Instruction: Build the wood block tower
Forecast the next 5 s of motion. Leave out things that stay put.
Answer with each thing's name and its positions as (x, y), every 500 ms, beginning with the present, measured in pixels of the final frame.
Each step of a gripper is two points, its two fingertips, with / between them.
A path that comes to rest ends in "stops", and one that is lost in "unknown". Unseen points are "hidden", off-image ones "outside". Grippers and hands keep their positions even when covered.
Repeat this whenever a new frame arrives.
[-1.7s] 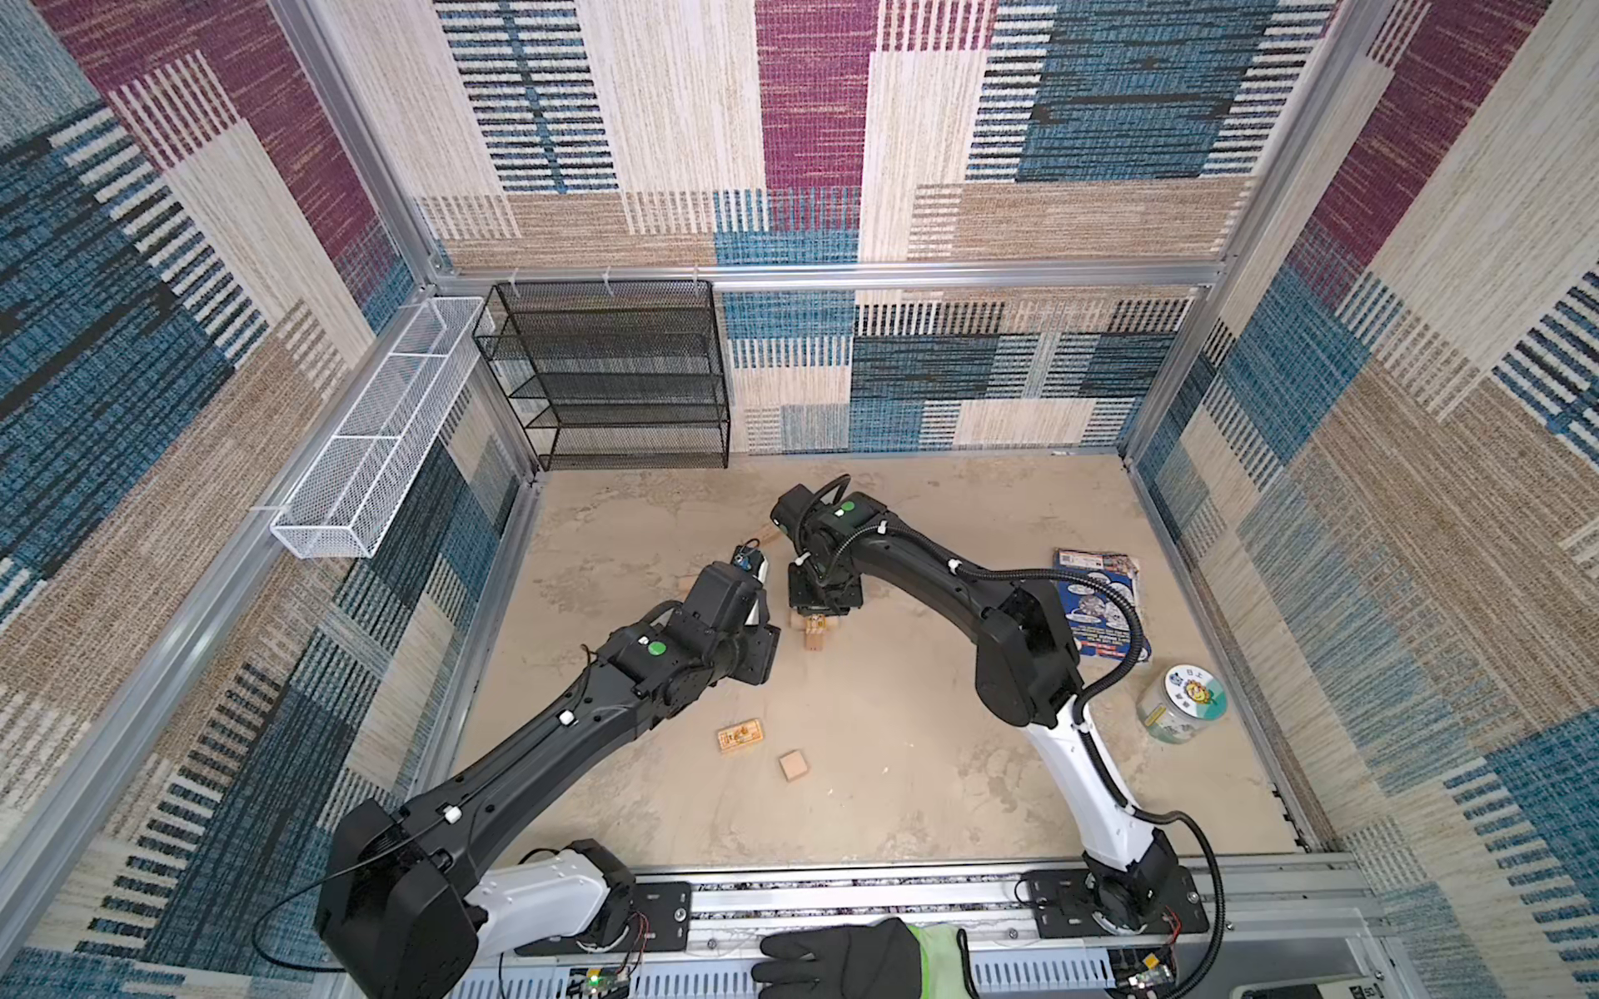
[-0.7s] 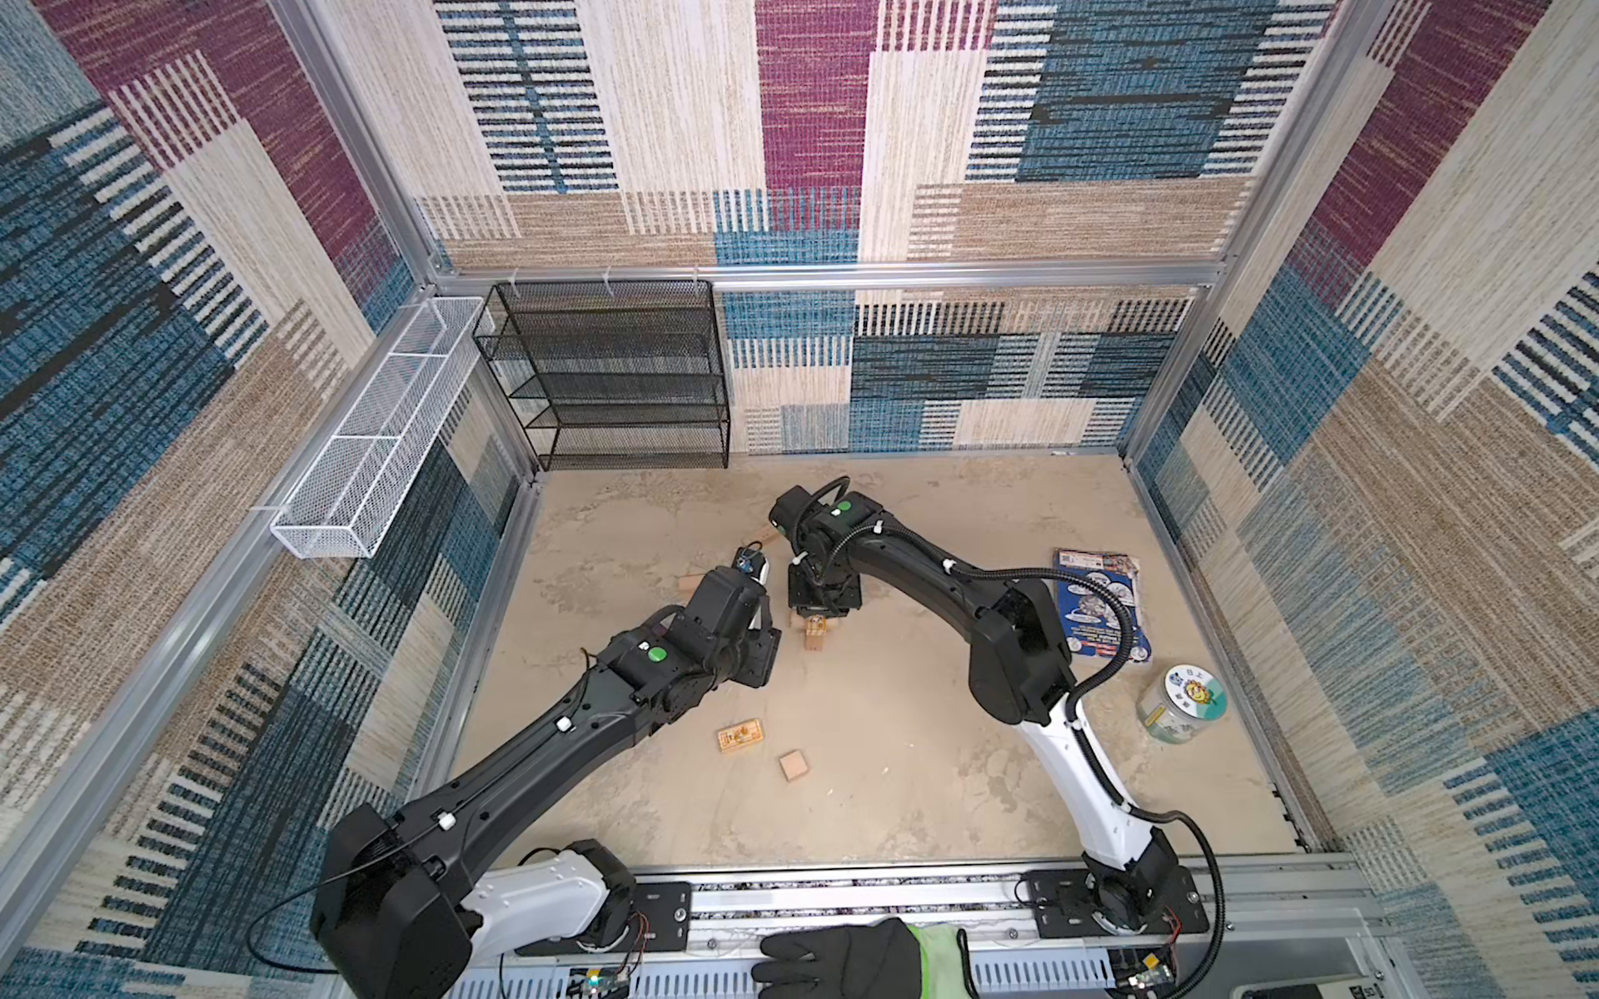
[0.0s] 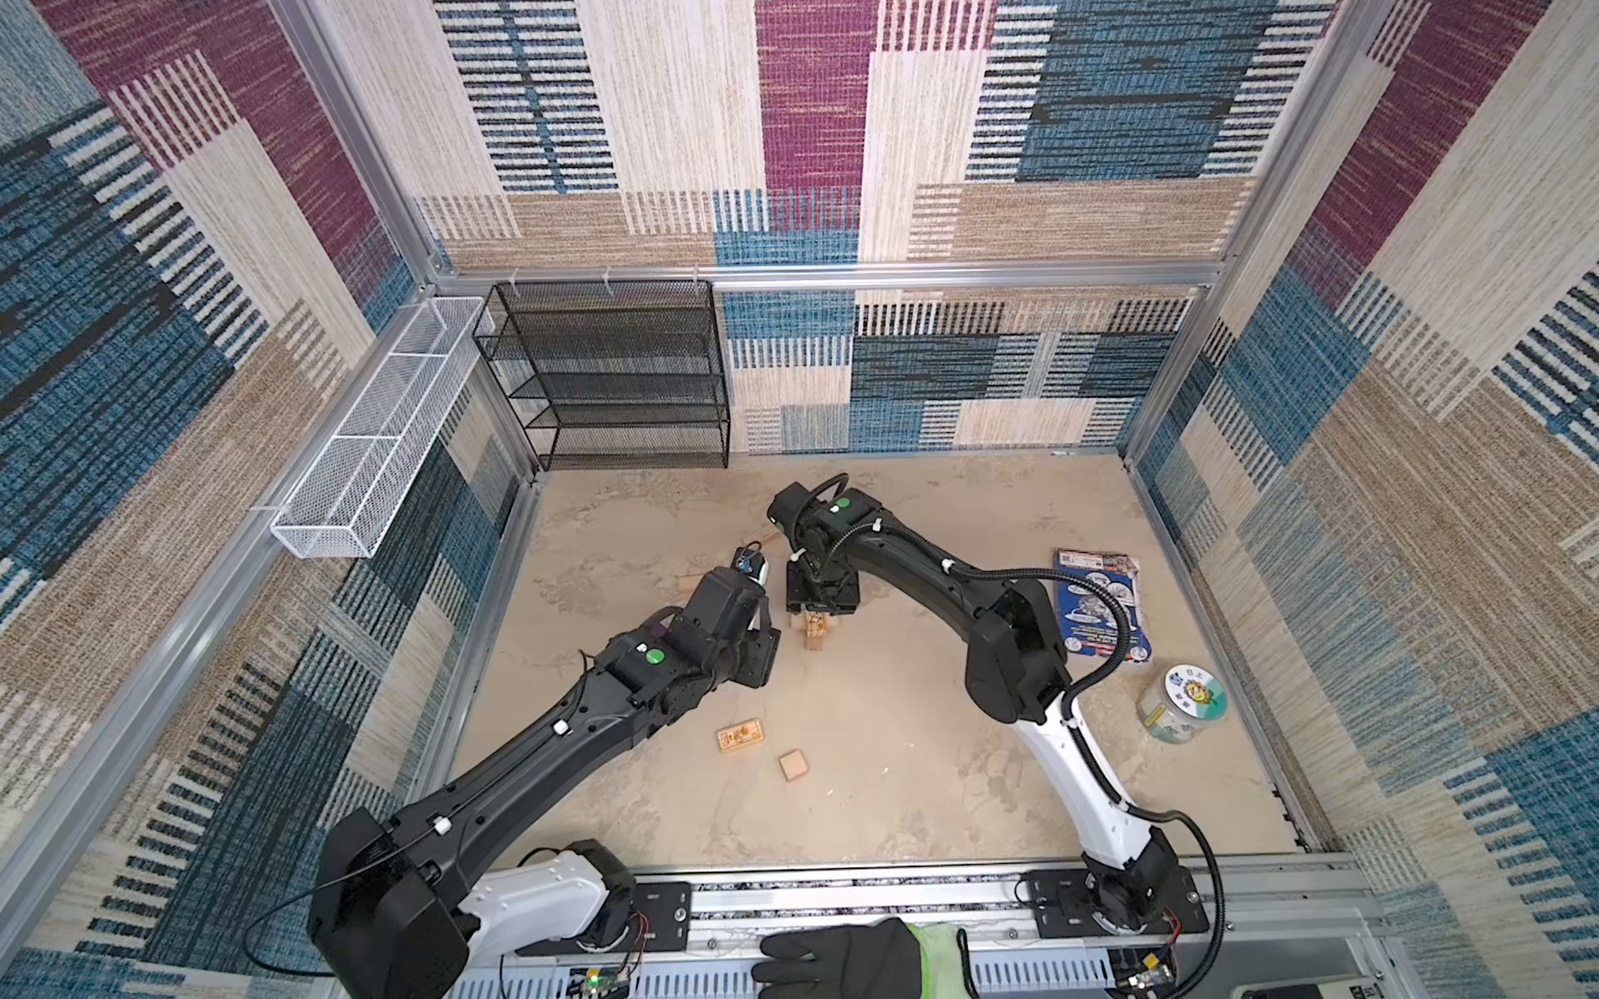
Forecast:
robot's left gripper: (729, 627)/(771, 640) (725, 627)/(768, 640) (724, 626)/(767, 640) (724, 626)/(768, 639) (724, 626)/(767, 639) (723, 625)/(766, 638) (722, 625)/(766, 639) (722, 626)/(766, 639) (723, 627)/(766, 641) (722, 626)/(764, 639) (705, 573)/(747, 583)
robot's right gripper: (798, 611)/(830, 612) (802, 613)/(827, 614) (805, 615)/(826, 616) (806, 616)/(824, 617) (804, 617)/(826, 618) (799, 611)/(825, 613) (801, 610)/(827, 611) (804, 610)/(827, 611) (804, 610)/(827, 611) (797, 595)/(827, 596) (808, 574)/(833, 571)

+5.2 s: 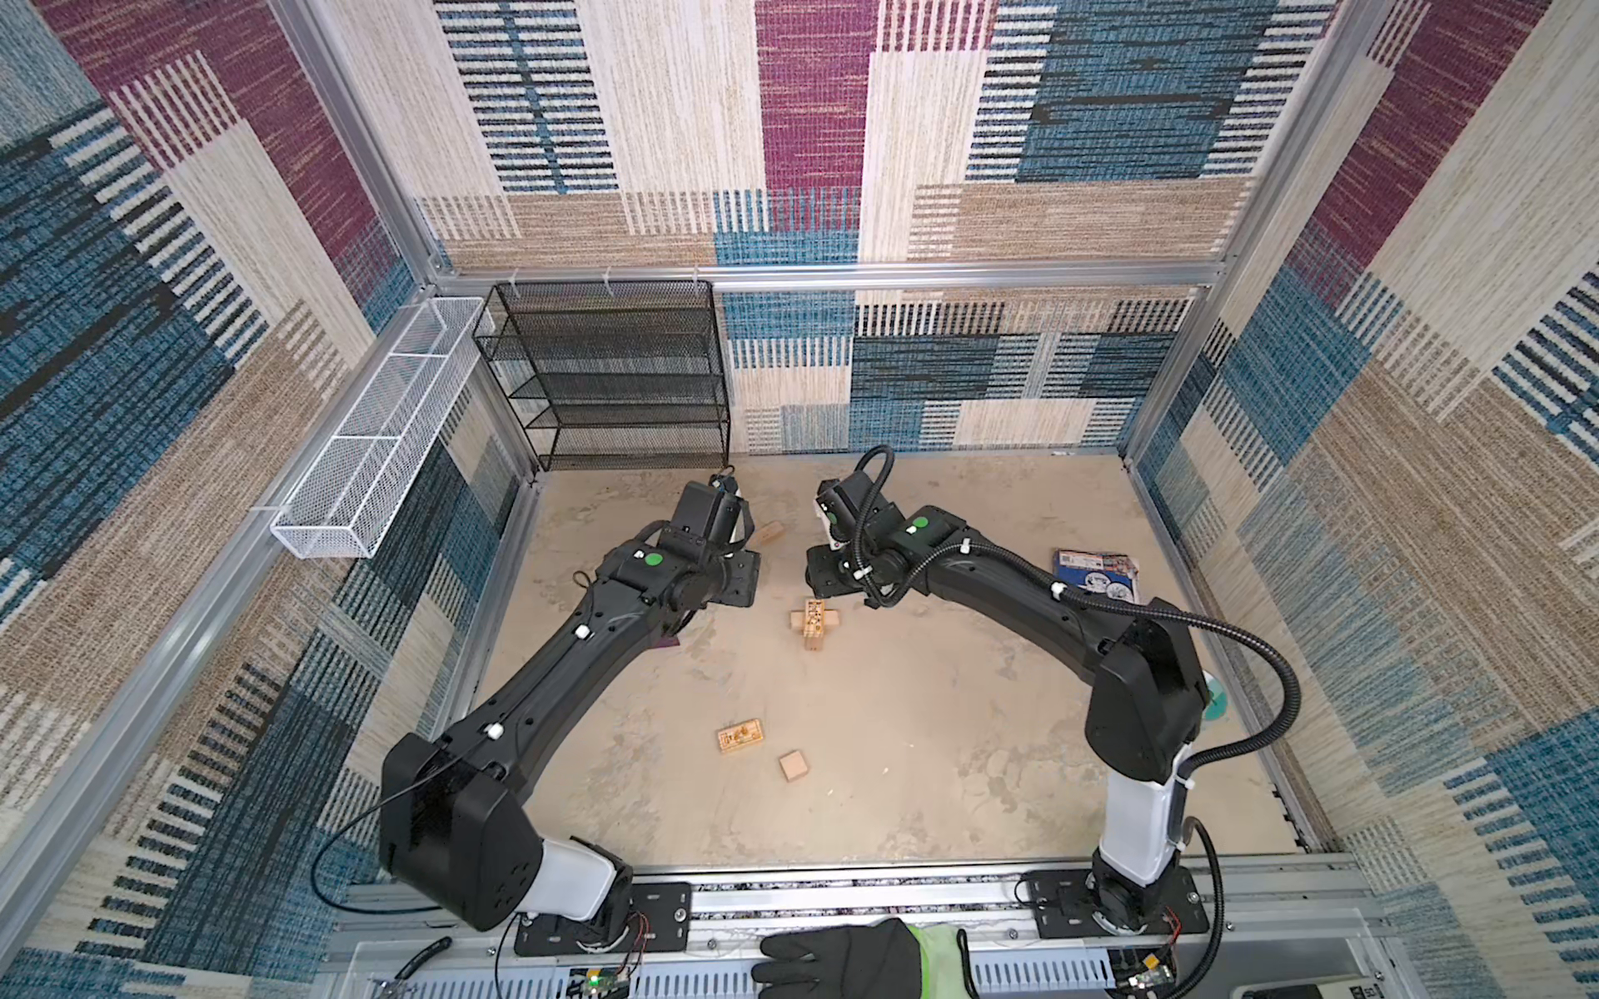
robot's left gripper: (704, 565)/(748, 572) (707, 557)/(749, 551) (668, 577)/(725, 571) (671, 583)/(724, 580) (680, 583)/(727, 580) (681, 585)/(726, 582) (681, 586)/(726, 583) (682, 583)/(727, 580) (683, 582)/(727, 580) (683, 580)/(728, 578) (711, 579)/(758, 579)
robot's right gripper: (809, 577)/(838, 572) (831, 577)/(888, 563) (828, 583)/(883, 569) (827, 583)/(881, 572) (829, 584)/(883, 572) (826, 584)/(881, 572) (825, 583)/(879, 572) (826, 586)/(880, 575) stops

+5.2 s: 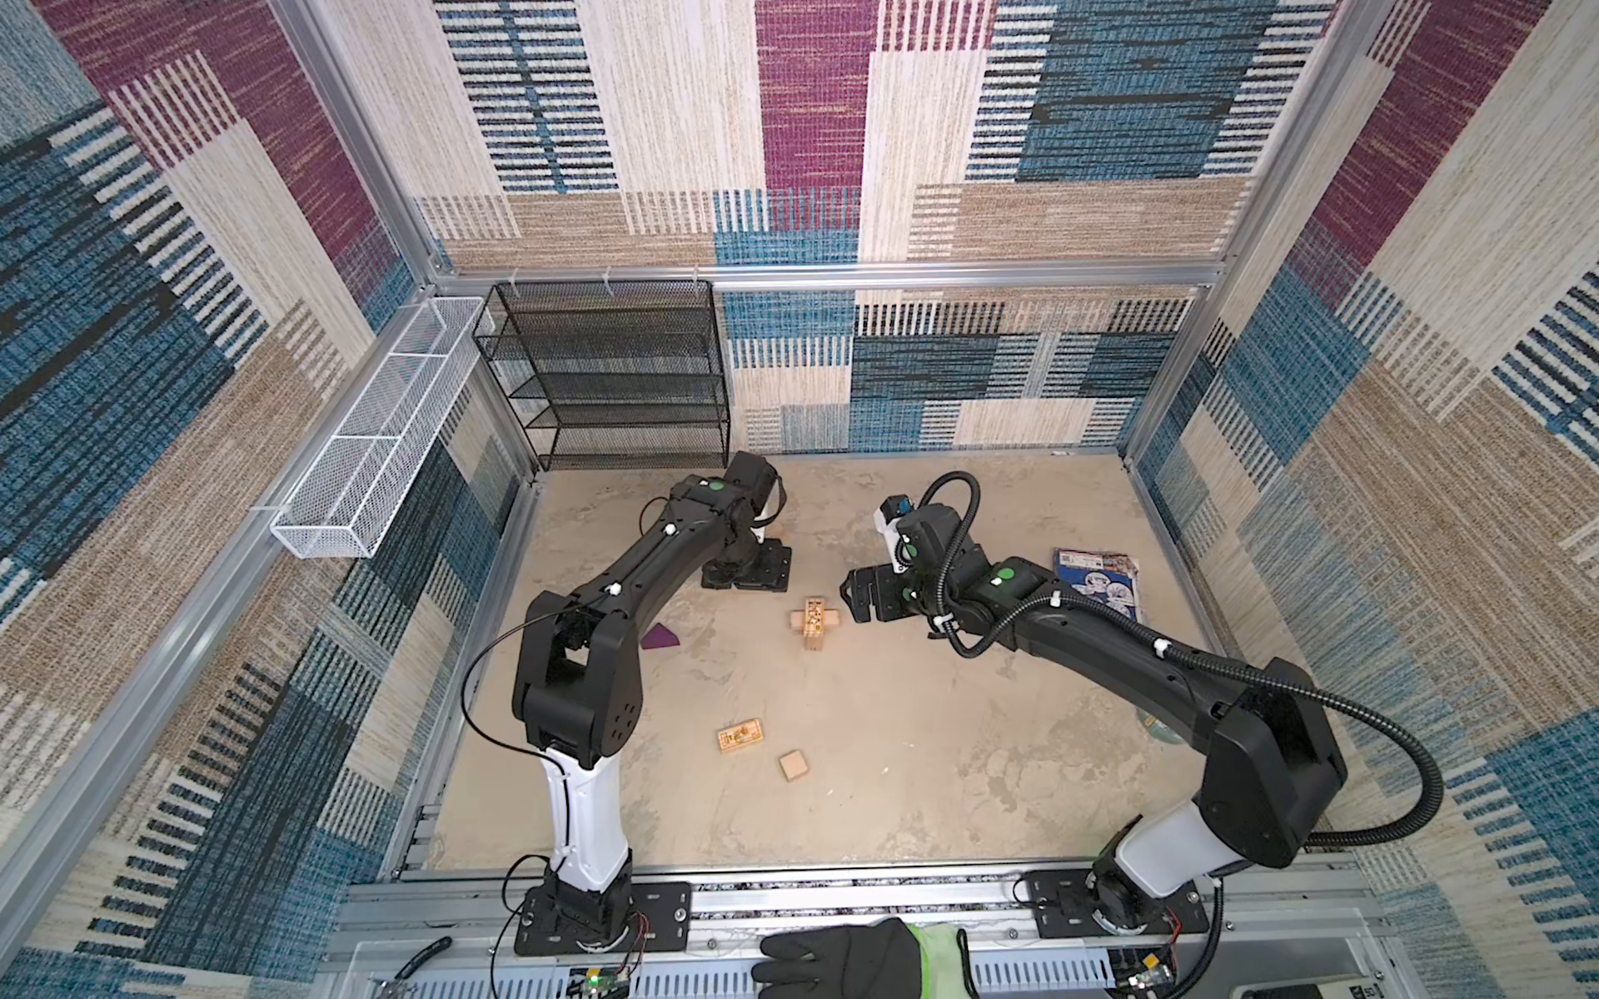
plain long wood block: (750, 582) (787, 594) (800, 599) (809, 603) stops
robot's left gripper: (734, 584)/(782, 586) (773, 597)/(821, 601) (795, 606)/(843, 613) stops
robot's right gripper: (843, 591)/(899, 580) (868, 582)/(929, 570) (882, 627)/(924, 621) stops

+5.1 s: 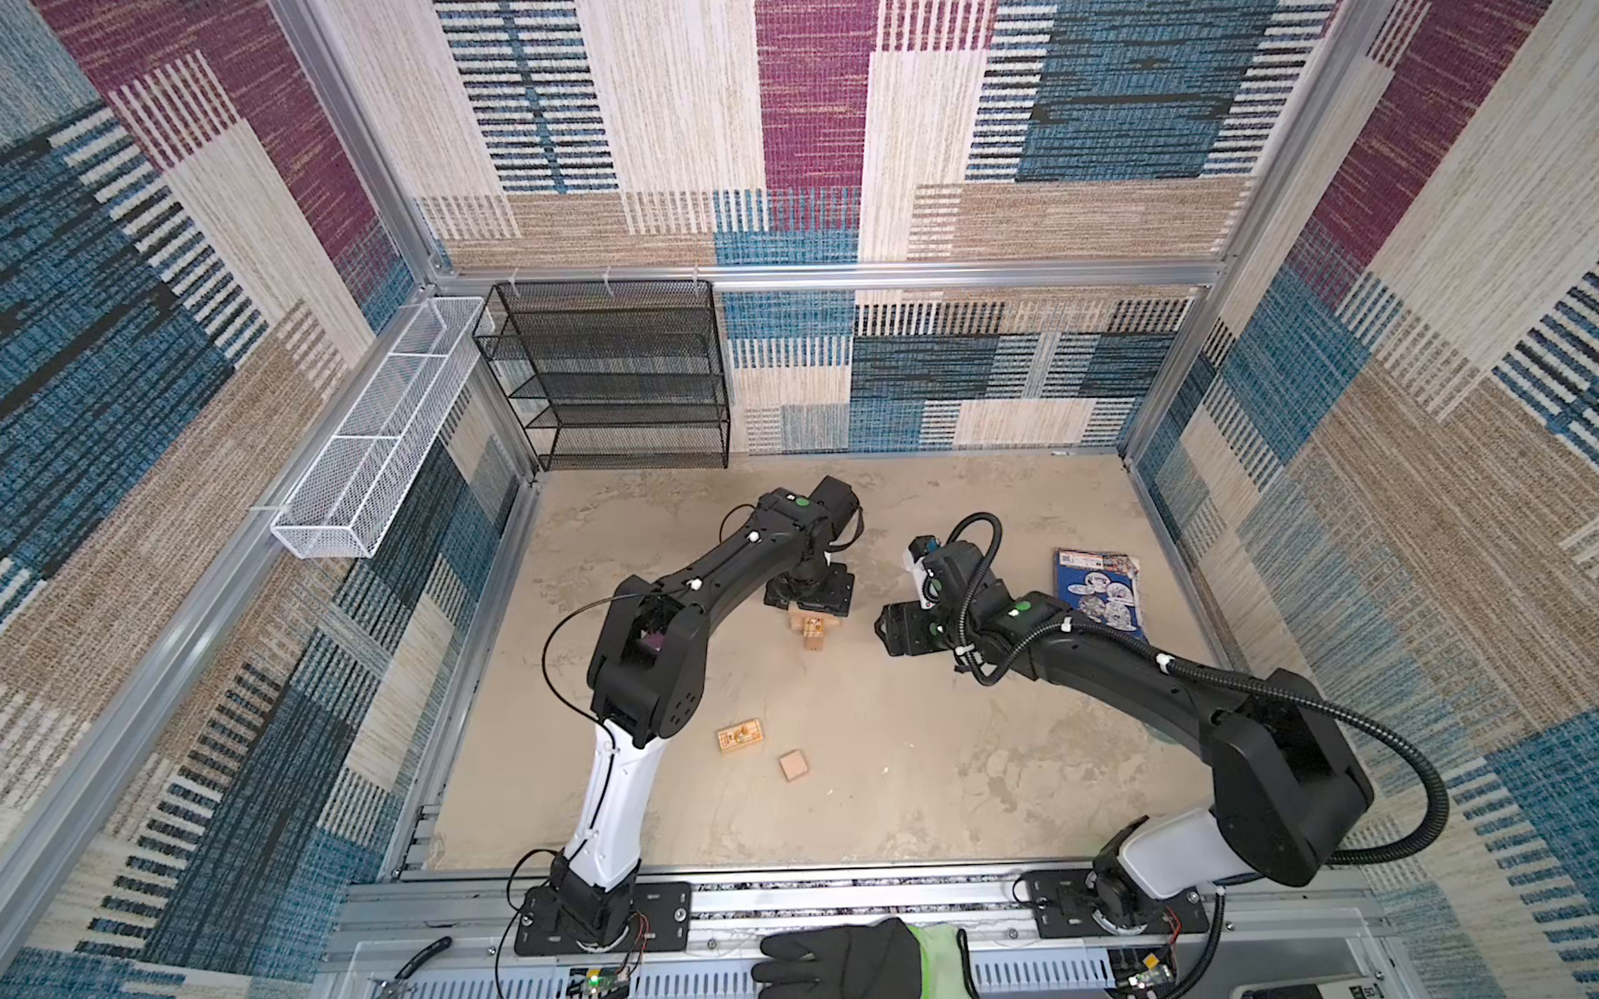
robot's left gripper: (791, 606)/(838, 612) (791, 606)/(838, 613) (790, 605)/(841, 612) (789, 604)/(841, 611) (789, 597)/(841, 604) (771, 550)/(823, 564) (752, 543)/(800, 564) (762, 536)/(810, 558) (763, 541)/(810, 563) (760, 539)/(808, 561) (736, 534)/(783, 550)
robot's right gripper: (877, 628)/(923, 621) (877, 627)/(923, 621) (877, 627)/(924, 621) (877, 628)/(924, 621) (883, 627)/(920, 622) (872, 620)/(882, 619) (847, 621)/(848, 621) (842, 624)/(842, 624) (838, 621)/(838, 621) (843, 621)/(844, 621) (836, 575)/(850, 574)

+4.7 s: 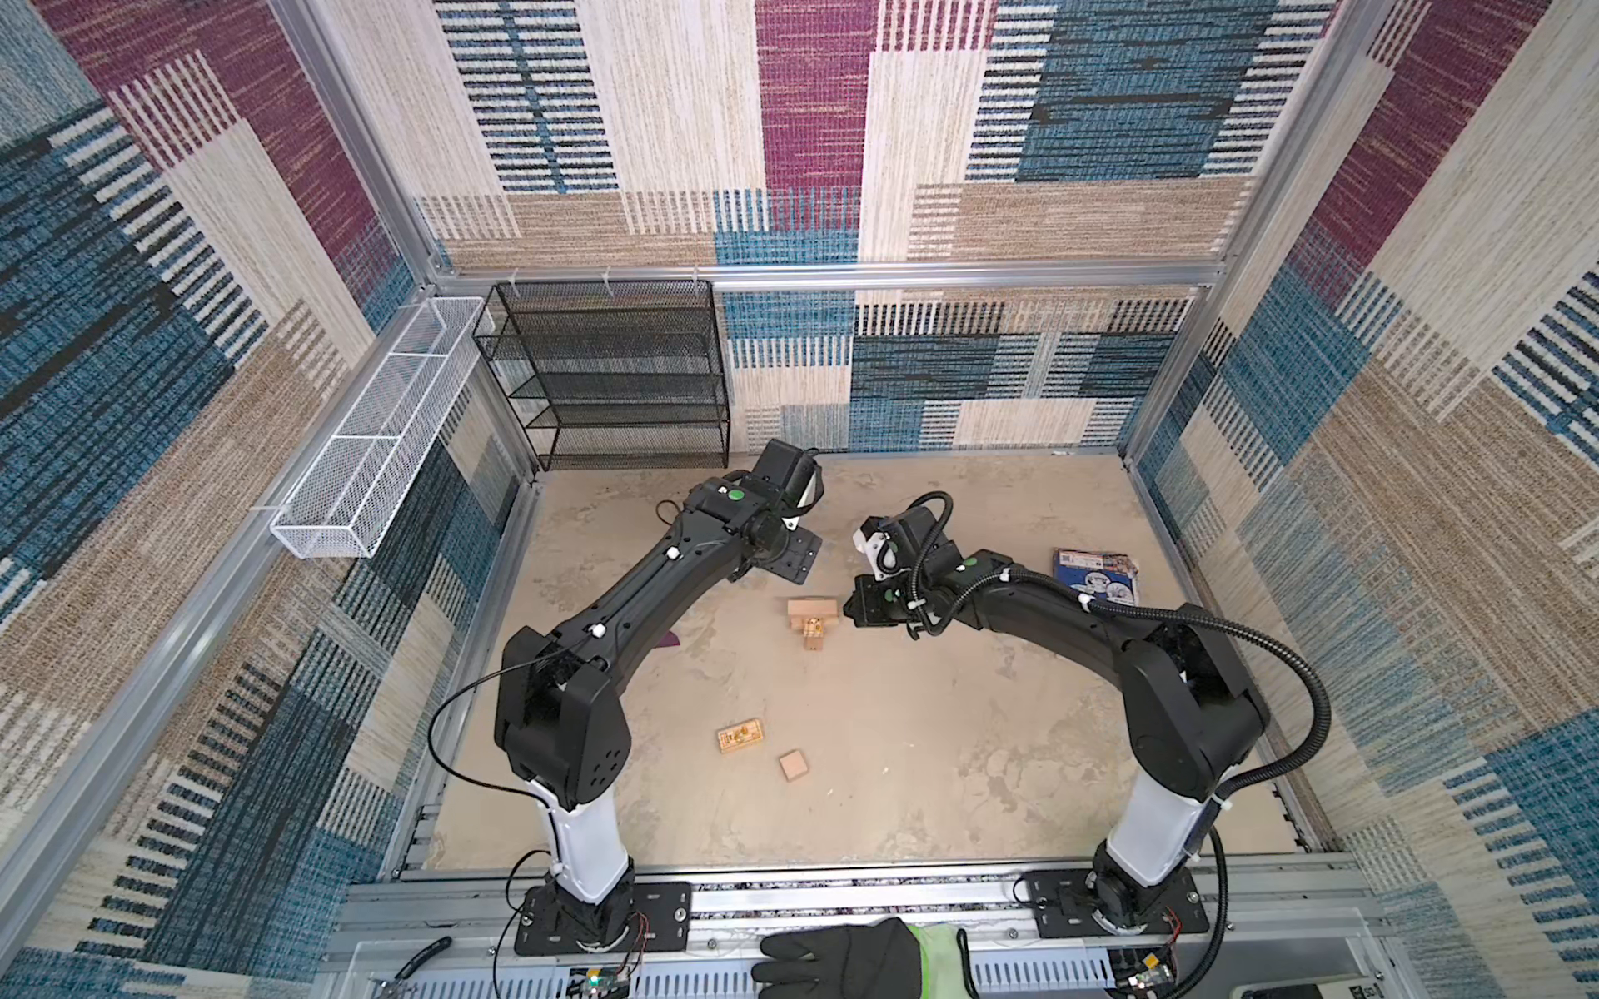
robot's left gripper: (753, 539)/(800, 559) (718, 526)/(767, 540) (698, 521)/(750, 532) (669, 548)/(723, 554) (640, 553)/(688, 543) (648, 551)/(692, 540) stops
robot's right gripper: (845, 610)/(846, 610) (825, 545)/(857, 537) (783, 484)/(836, 462) (752, 499)/(800, 471) (735, 514)/(768, 481) (734, 538)/(764, 509) (729, 546)/(762, 522) (728, 539)/(760, 520) (741, 547)/(770, 528) (761, 550)/(779, 536) (765, 551)/(776, 540)

